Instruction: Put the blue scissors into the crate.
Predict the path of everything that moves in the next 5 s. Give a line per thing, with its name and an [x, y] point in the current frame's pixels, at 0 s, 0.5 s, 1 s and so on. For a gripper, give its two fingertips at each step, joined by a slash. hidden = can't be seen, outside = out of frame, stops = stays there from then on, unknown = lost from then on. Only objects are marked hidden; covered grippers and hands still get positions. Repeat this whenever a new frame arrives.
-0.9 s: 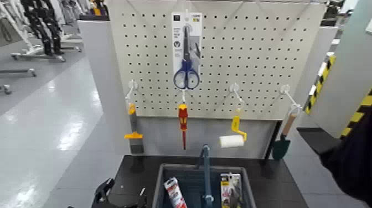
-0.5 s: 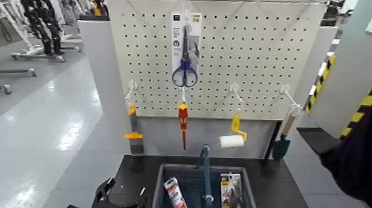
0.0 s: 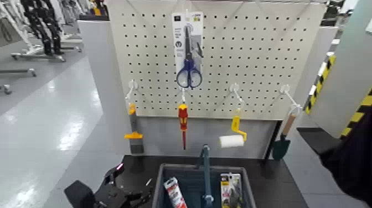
blue scissors on a packaging card: [188, 51] [183, 50] [185, 50] [186, 50] [185, 49] [187, 50] [186, 50] [186, 49] [185, 49] [185, 43] [190, 39]
robot's left gripper: [123, 169]/[151, 183] [133, 139]/[157, 154] [135, 112]/[157, 127] [140, 88]/[159, 104] [151, 68]/[166, 84] [163, 59]/[176, 75] [176, 51]/[187, 66] [187, 53]/[190, 57] [187, 53]/[188, 54] [187, 48]/[188, 48] [192, 35]/[193, 35]

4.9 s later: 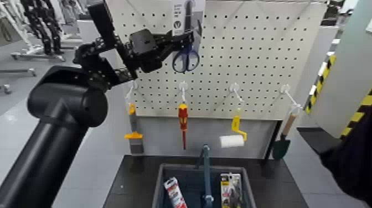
blue scissors on a packaging card: [188, 33] [200, 63] [201, 106] [193, 138] [189, 155] [184, 173] [187, 190] [189, 204] stops
robot's left gripper: [191, 35]/[191, 36] [204, 59]/[204, 60] [204, 110]/[205, 110] [196, 139]/[196, 140] [192, 155]/[192, 156] [187, 173]/[187, 174] [183, 177]/[187, 182] [175, 171]/[185, 186] [165, 165]/[181, 182] [138, 169]/[164, 183] [110, 188]/[143, 197]

